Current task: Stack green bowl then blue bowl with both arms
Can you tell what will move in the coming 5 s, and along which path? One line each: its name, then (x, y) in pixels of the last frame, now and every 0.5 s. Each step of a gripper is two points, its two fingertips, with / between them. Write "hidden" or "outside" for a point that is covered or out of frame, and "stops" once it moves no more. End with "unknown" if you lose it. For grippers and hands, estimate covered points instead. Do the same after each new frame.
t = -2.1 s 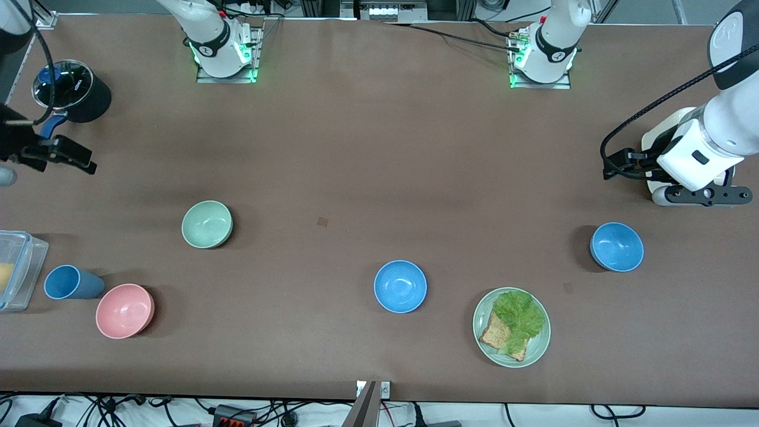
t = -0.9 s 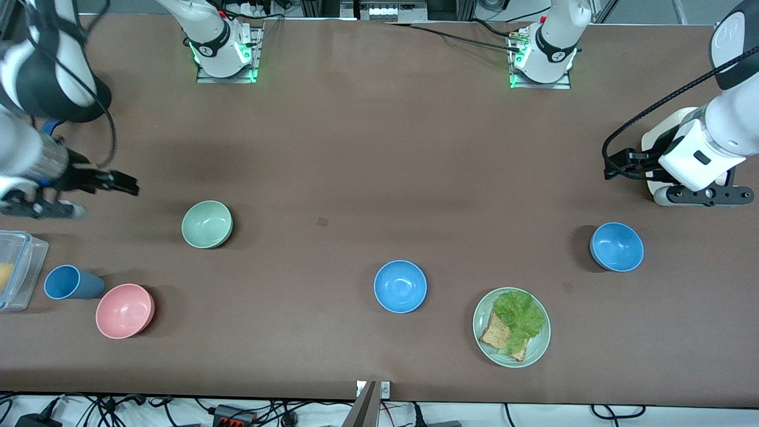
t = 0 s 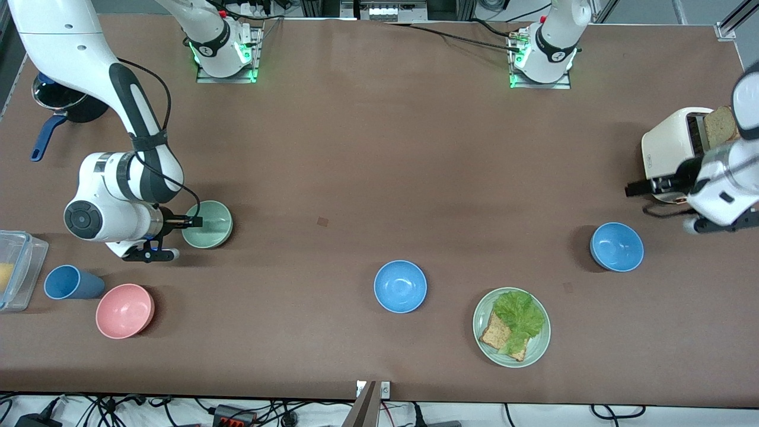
green bowl: (206, 224) (215, 224) (277, 211) (353, 194) (381, 190) stops
blue bowl: (617, 247) (617, 247) (617, 247) (617, 247) (613, 243) (608, 238) (604, 213) (558, 191) (473, 180) (411, 179) (389, 181)
robot's left gripper: (627, 192)/(667, 187) (625, 238)/(658, 230) (624, 242)/(656, 240) (621, 244)/(651, 243) (627, 243)/(635, 243) (629, 241)/(630, 241) (628, 220)/(629, 221) (582, 188)/(584, 188) (495, 183)/(496, 183) (426, 178)/(427, 178) (413, 182)/(415, 182)
robot's right gripper: (171, 222)/(198, 222) (187, 223)/(189, 223) (262, 224)/(263, 224) (343, 193)/(345, 193) (360, 190)/(362, 190) (339, 208)/(364, 210) (238, 224)/(278, 227) (137, 234)/(177, 242) (46, 217)/(89, 221) (38, 191)/(84, 194) (49, 160)/(93, 164)

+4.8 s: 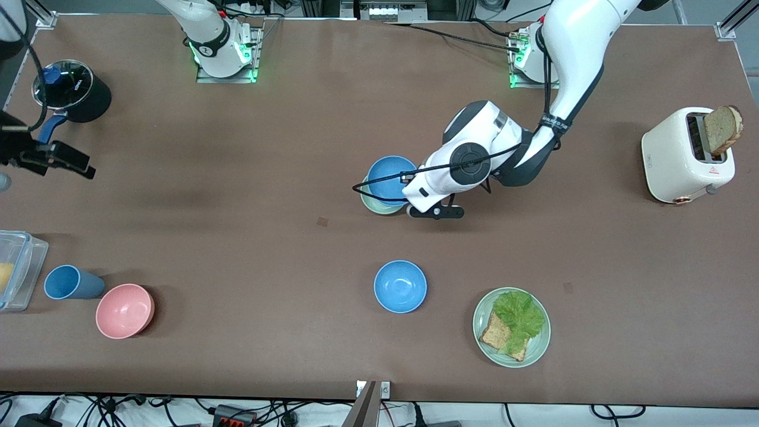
robot's left gripper: (416, 181)/(418, 181) (407, 181)/(409, 181) (406, 184)/(408, 184) (405, 189)/(419, 190) (447, 208)/(464, 209) (516, 225)/(547, 236) (579, 236)/(614, 252) (629, 227)/(669, 244) (646, 187)/(694, 194) (624, 171)/(668, 179) (624, 171)/(668, 179)
robot's right gripper: (47, 172)/(91, 175) (50, 157)/(94, 160) stops

